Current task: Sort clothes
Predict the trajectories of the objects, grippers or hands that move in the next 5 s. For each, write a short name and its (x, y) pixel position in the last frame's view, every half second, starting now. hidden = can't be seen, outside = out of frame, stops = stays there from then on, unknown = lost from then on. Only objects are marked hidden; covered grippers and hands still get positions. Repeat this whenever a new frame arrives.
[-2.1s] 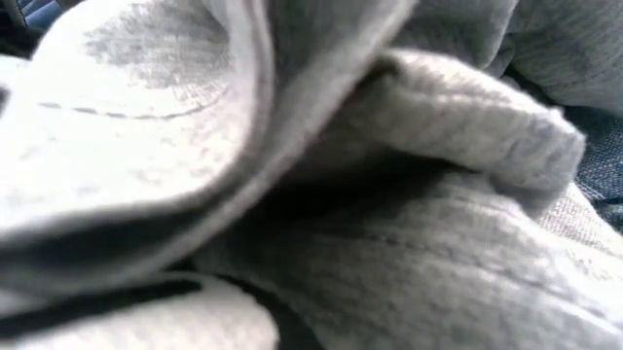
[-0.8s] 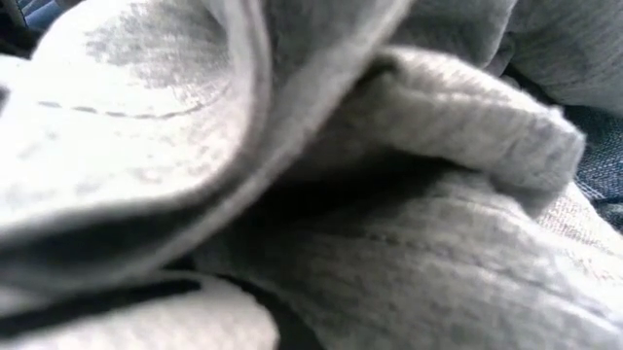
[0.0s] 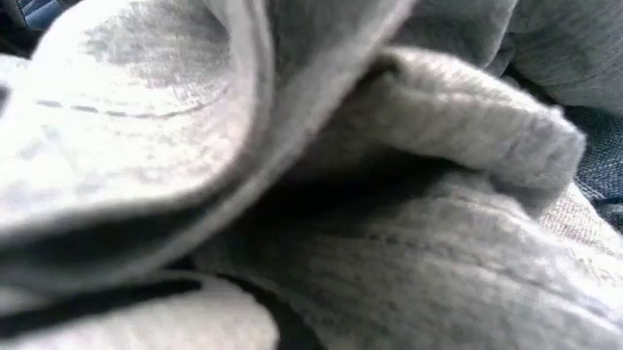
gray cotton garment: (331, 170) (331, 170) (331, 170) (331, 170) (332, 170) (334, 170) (346, 175) (370, 177) (382, 177) (397, 173) (397, 173)

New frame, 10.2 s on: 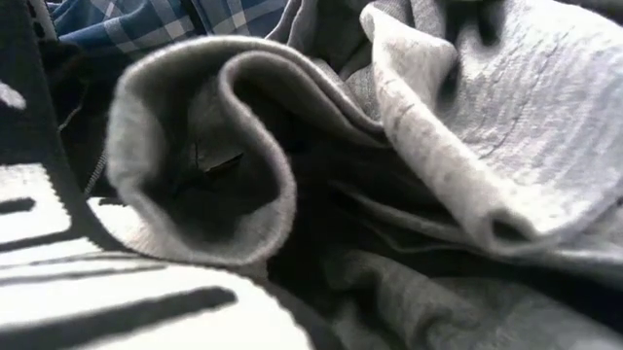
gray cotton garment: (397, 173) (397, 173) (397, 173) (397, 173) (397, 173) (397, 173) (397, 173) (397, 173) (397, 173) (397, 173) (434, 163)

